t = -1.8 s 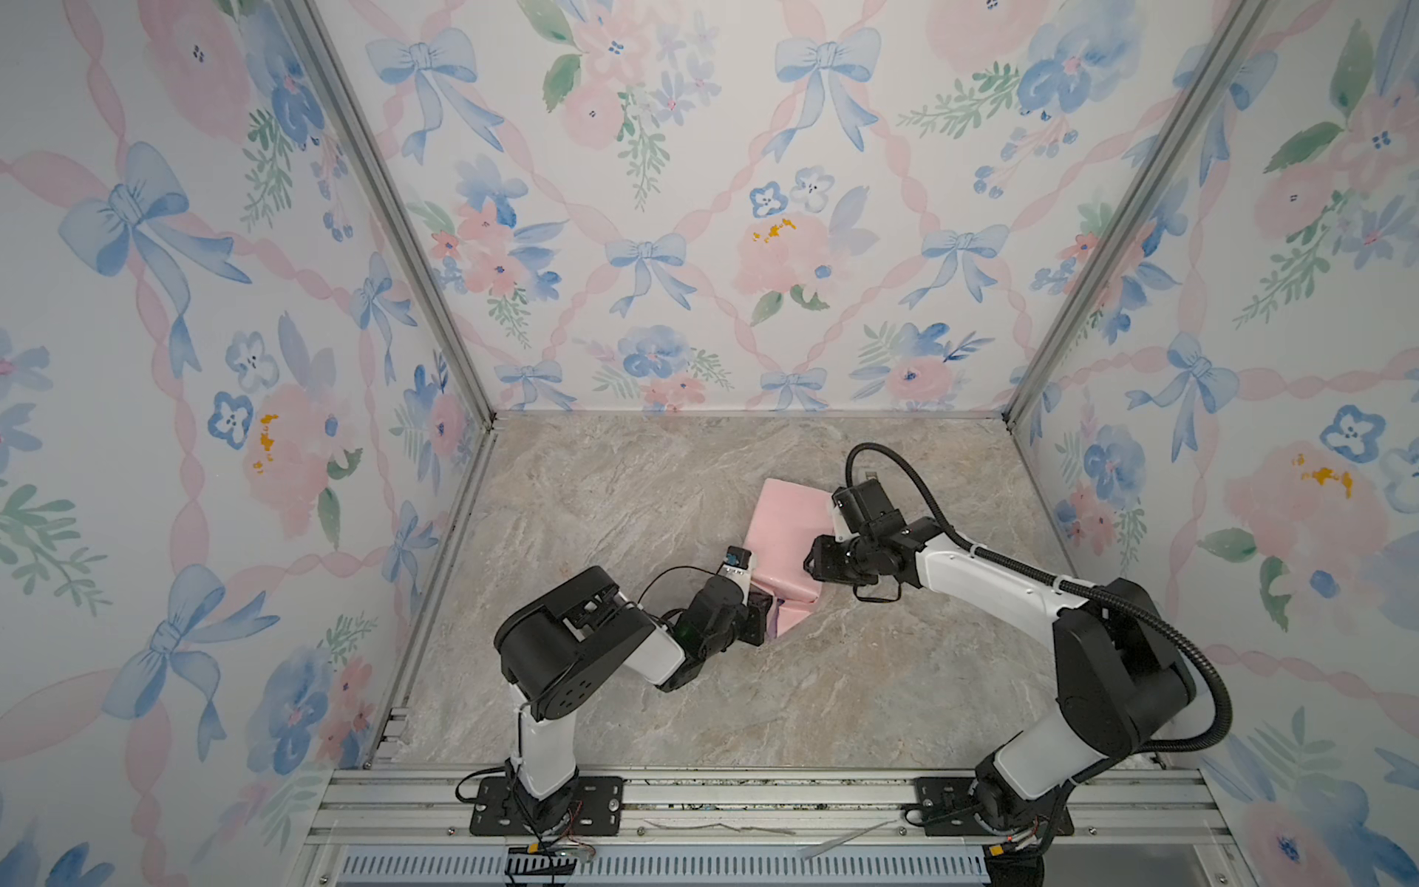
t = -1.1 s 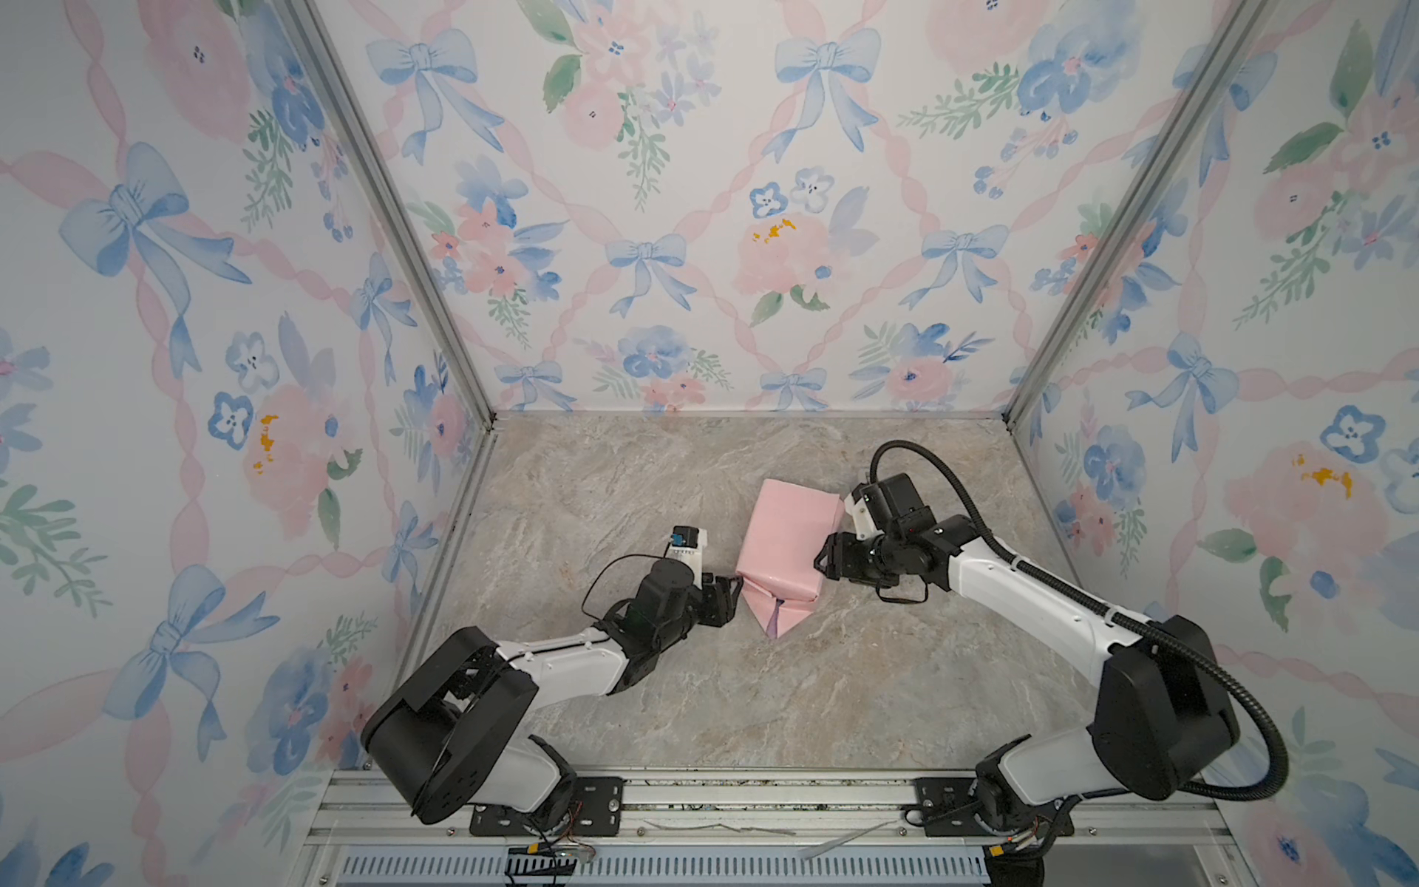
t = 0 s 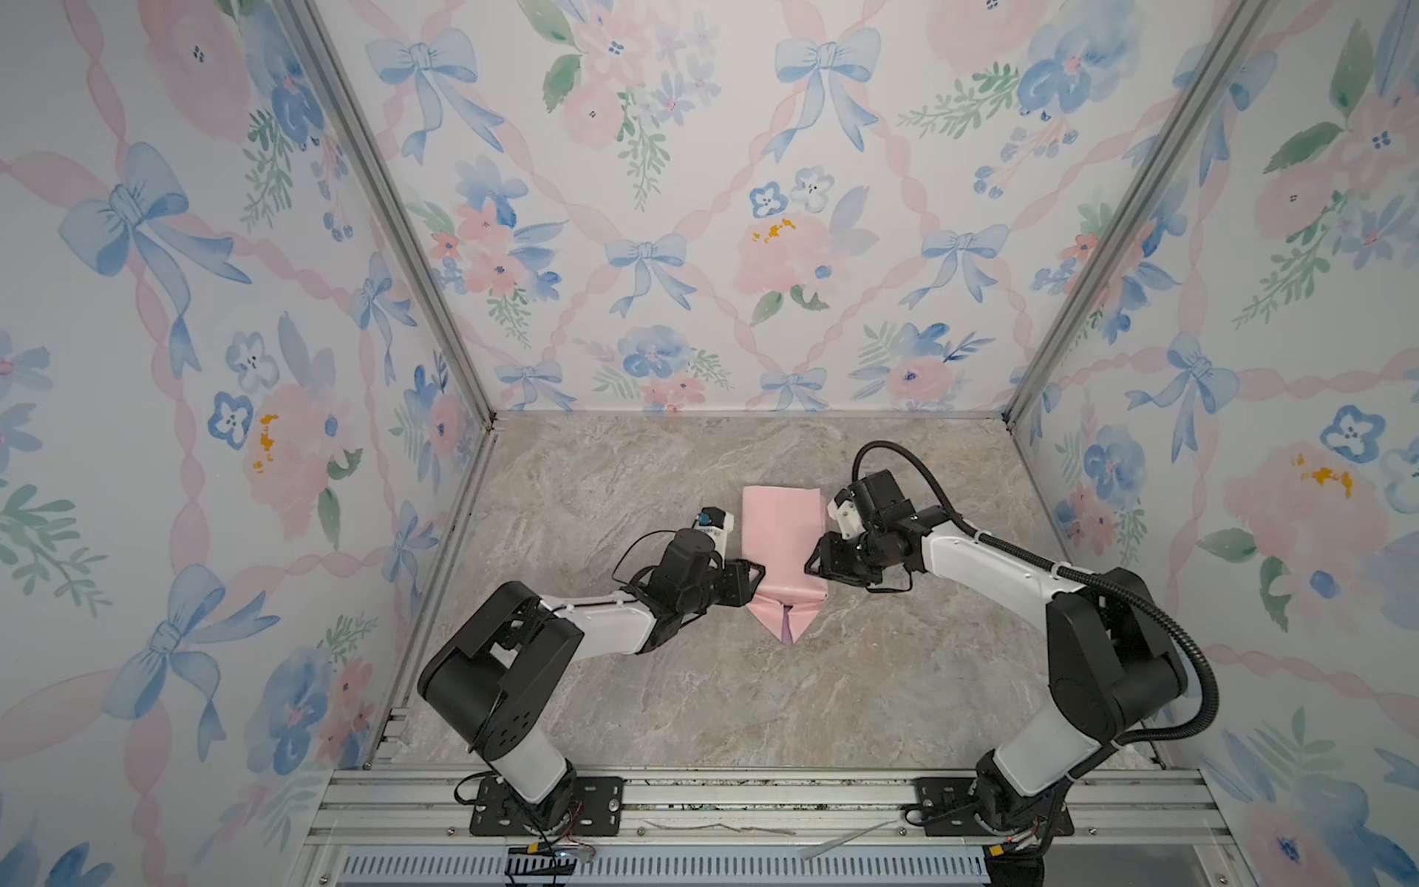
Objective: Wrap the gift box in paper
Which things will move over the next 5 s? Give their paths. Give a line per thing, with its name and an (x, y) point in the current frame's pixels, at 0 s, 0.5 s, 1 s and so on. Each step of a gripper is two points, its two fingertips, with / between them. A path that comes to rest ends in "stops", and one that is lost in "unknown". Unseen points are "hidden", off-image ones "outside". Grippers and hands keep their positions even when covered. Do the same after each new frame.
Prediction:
robot's left gripper: (743, 569)/(764, 570) (718, 559)/(745, 565) (731, 569)/(755, 572) (745, 584)/(766, 587) (736, 568)/(764, 586) (760, 550)/(777, 593) (768, 561)/(776, 605) (772, 562)/(778, 595) (773, 562)/(781, 594) (795, 602)/(796, 631) (794, 633)/(792, 654)
robot's right gripper: (806, 569)/(826, 573) (812, 566)/(835, 571) (811, 568)/(829, 571) (796, 547)/(810, 550) (817, 529)/(840, 535) (839, 592)/(861, 602) (828, 611)/(850, 623) (825, 615)/(846, 627) (827, 617)/(849, 629) (846, 607)/(868, 620) (847, 617)/(869, 630)

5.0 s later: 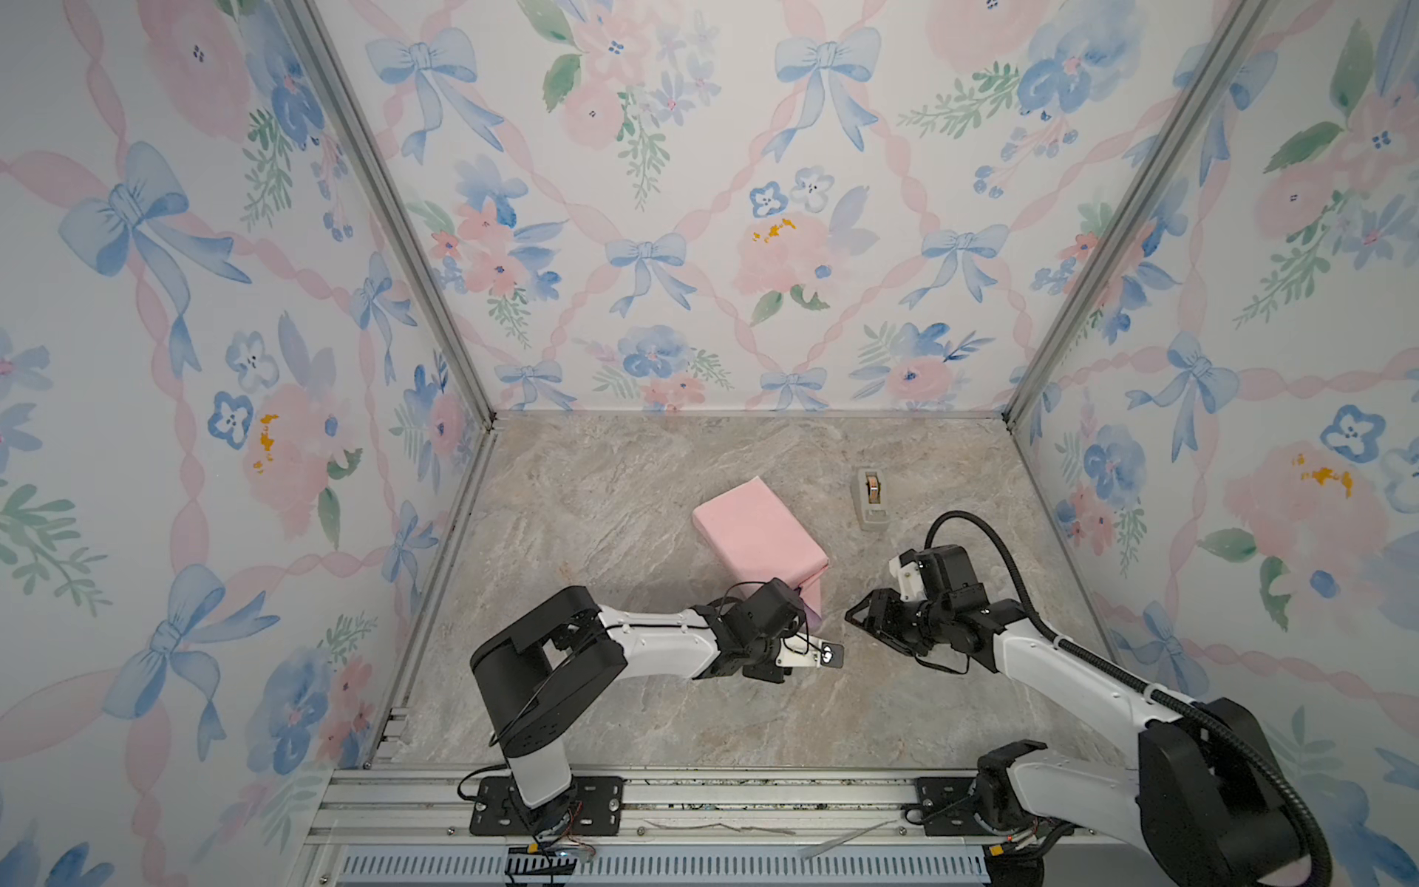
robot's left gripper: (793, 634)/(791, 656) (801, 622)/(801, 636) (802, 618)/(802, 623) (803, 619)/(803, 620) (805, 613)/(806, 614) (805, 614)/(806, 615) (804, 614)/(805, 615) (806, 608)/(806, 609) (802, 599)/(804, 611) (791, 558)/(804, 615) (784, 567)/(793, 621)
robot's right gripper: (847, 616)/(869, 629) (848, 619)/(869, 632) (848, 619)/(869, 632) (838, 618)/(858, 632) (825, 617)/(842, 632) (816, 599)/(828, 612) (811, 597)/(821, 608) stops

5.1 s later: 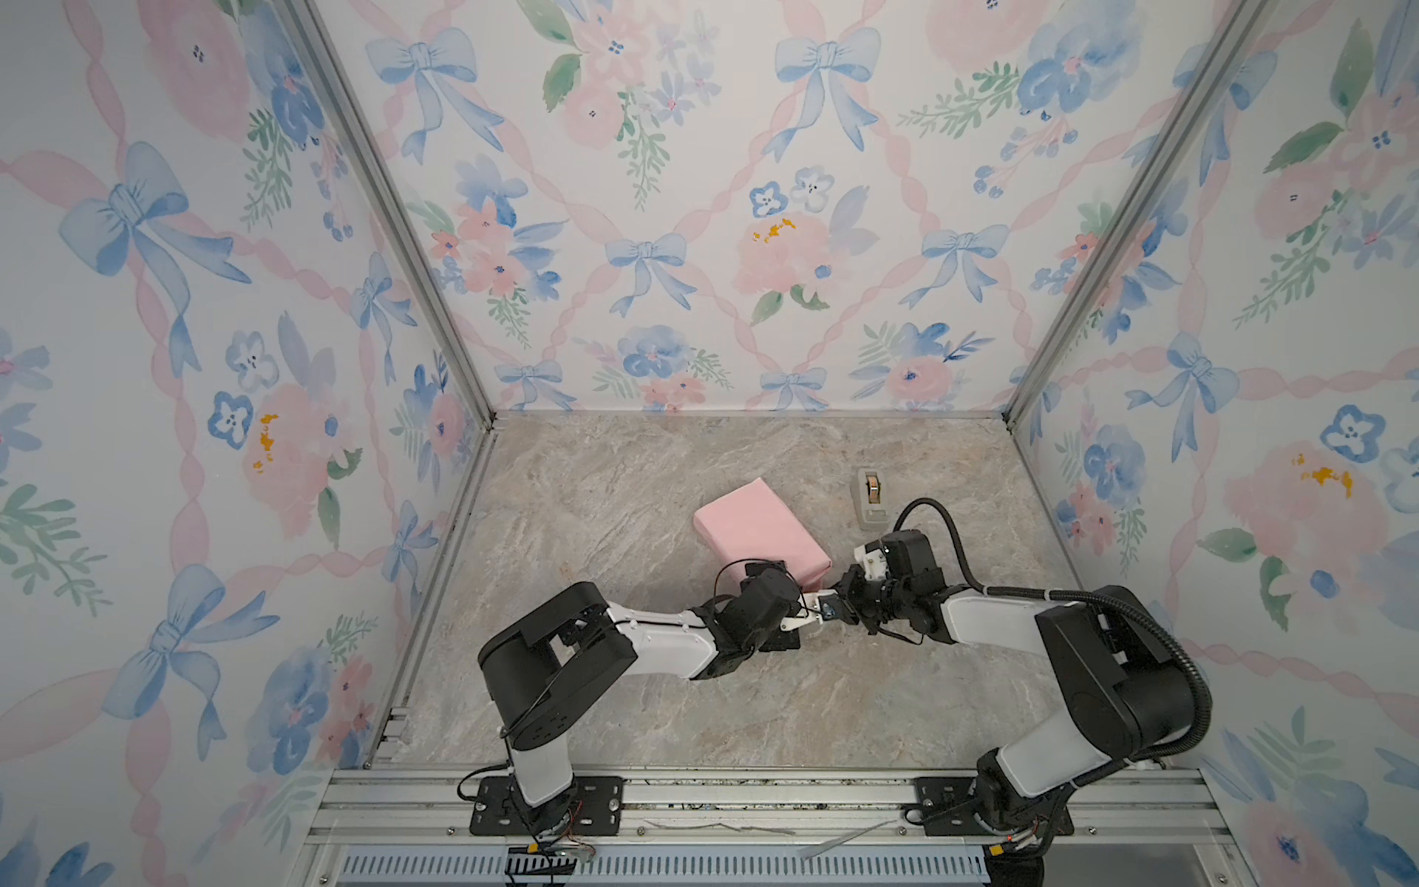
robot's left gripper: (783, 564)/(793, 617) (779, 567)/(792, 607) (778, 567)/(794, 598) (777, 567)/(795, 596) (775, 567)/(796, 599) (766, 565)/(794, 614) (756, 572)/(780, 624) (758, 563)/(783, 612) (760, 557)/(782, 595) stops
robot's right gripper: (813, 600)/(814, 601) (813, 596)/(814, 597) (821, 579)/(831, 590) (815, 604)/(820, 608) (807, 586)/(809, 588) (806, 586)/(808, 587) (806, 586)/(808, 587) (806, 586)/(808, 587) (806, 586)/(808, 587) (816, 572)/(826, 579) (867, 521)/(882, 528)

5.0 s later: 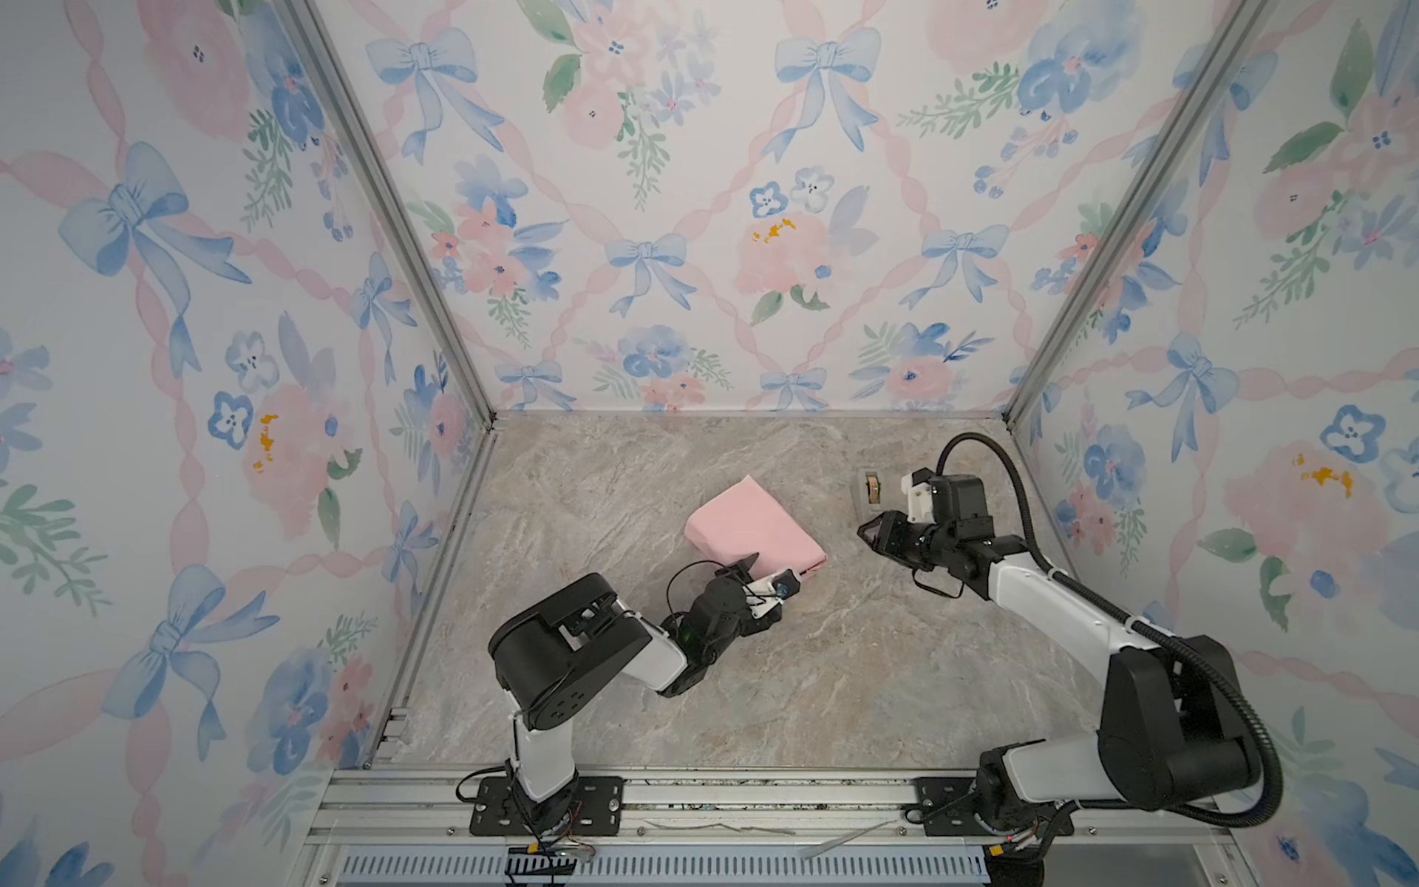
robot's right gripper: (861, 530)/(876, 537) (886, 499)/(897, 504) (872, 495)/(880, 499) (871, 502)/(878, 506) (866, 500)/(871, 504) (868, 500)/(870, 503) (869, 502)/(869, 502) (873, 499)/(873, 499) (879, 501)/(880, 502) (881, 527)/(882, 528) (879, 536)/(879, 536)

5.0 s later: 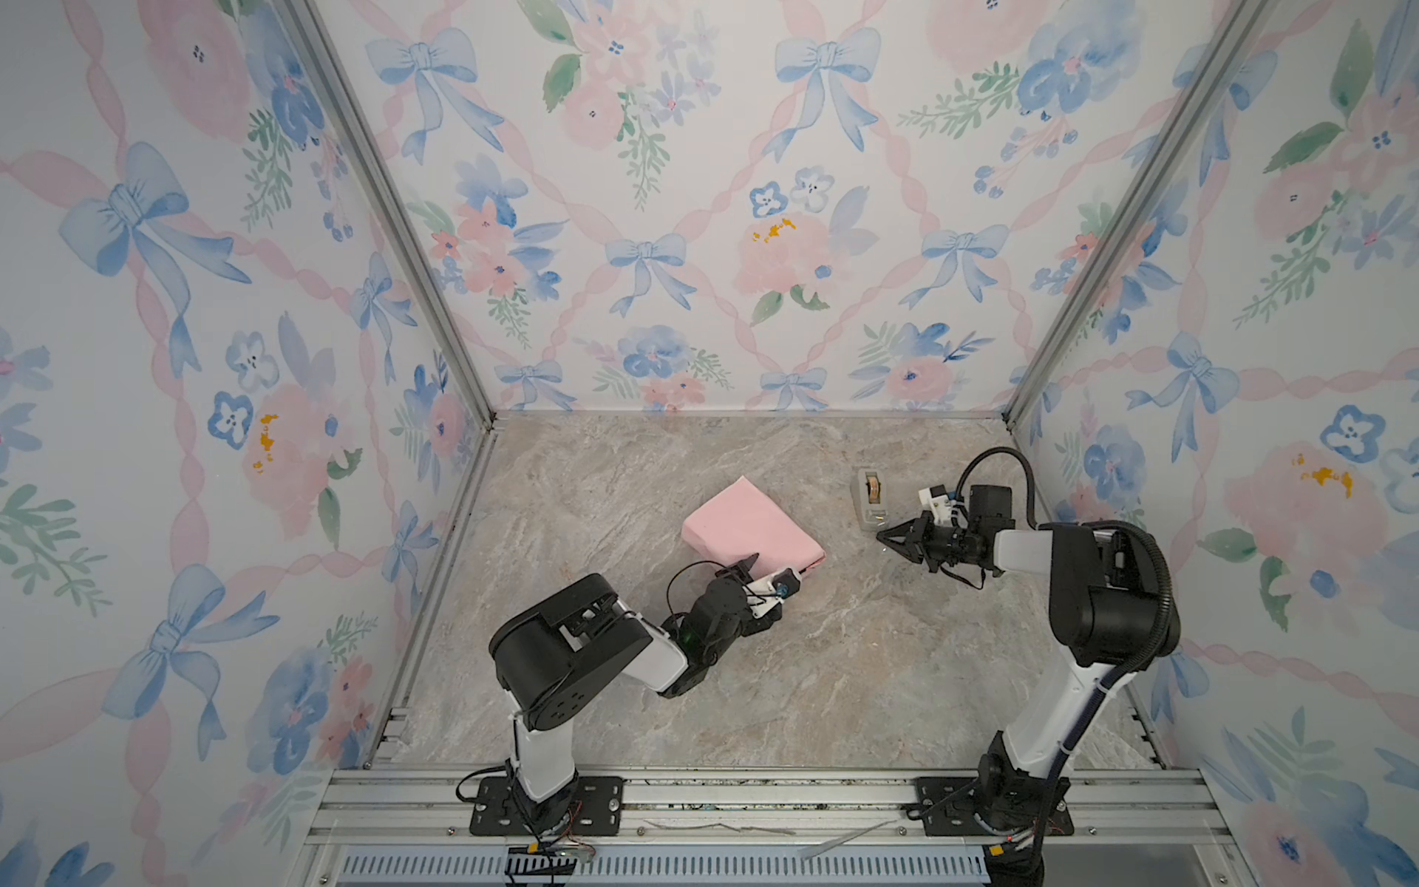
robot's right gripper: (879, 536)/(879, 536) (883, 541)/(883, 542) (890, 542)/(891, 543) (895, 525)/(895, 525) (809, 570)/(810, 570) (791, 581)/(791, 581) (789, 578)/(789, 578) stops

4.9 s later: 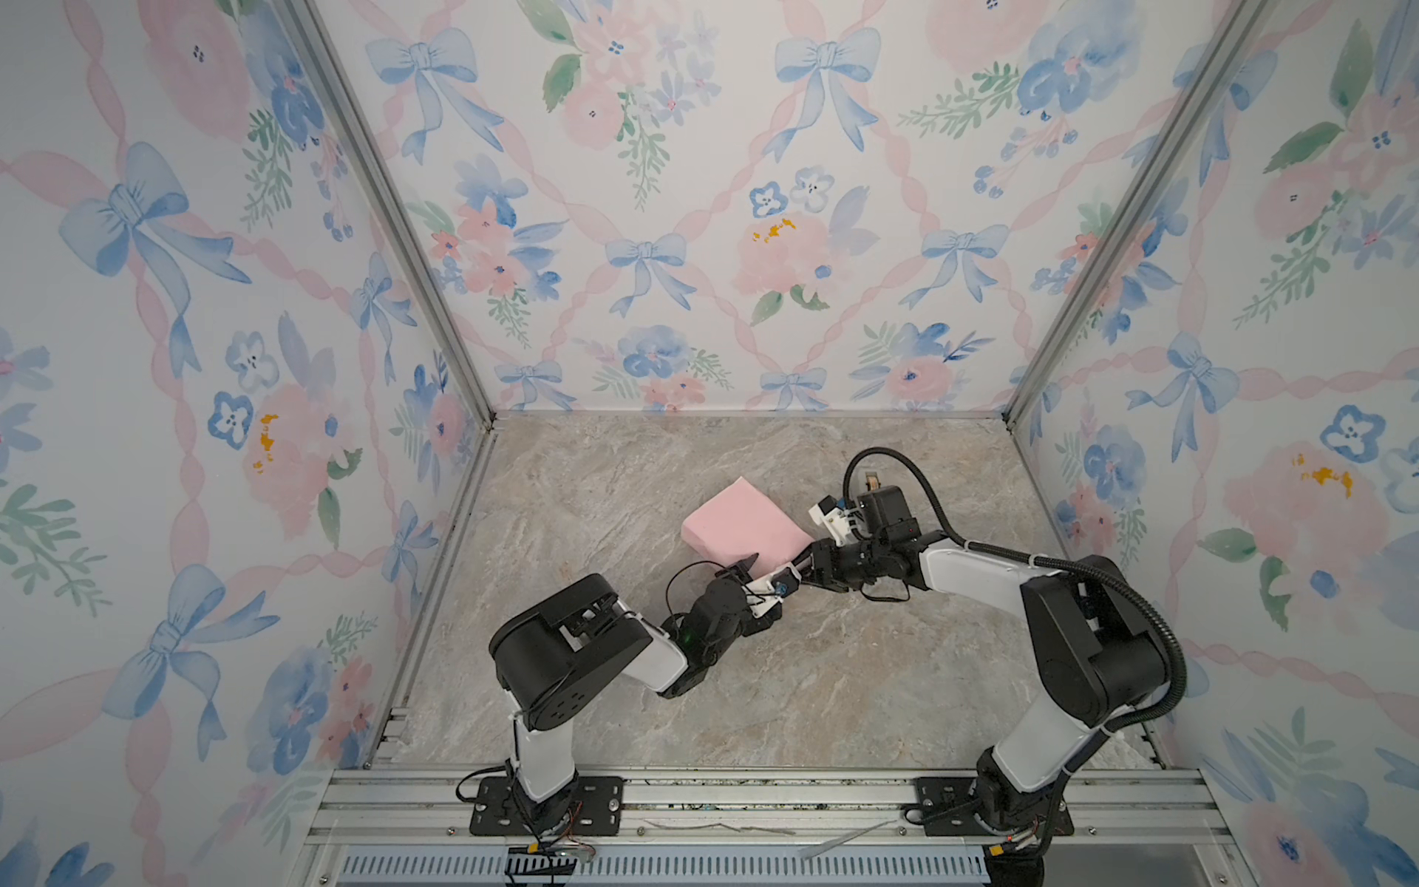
robot's right gripper: (783, 572)/(795, 577) (780, 570)/(795, 576) (789, 562)/(806, 568) (805, 585)/(821, 591) (806, 572)/(817, 579) (804, 573)/(810, 577) (808, 583)/(810, 584) (808, 582)/(809, 582) stops

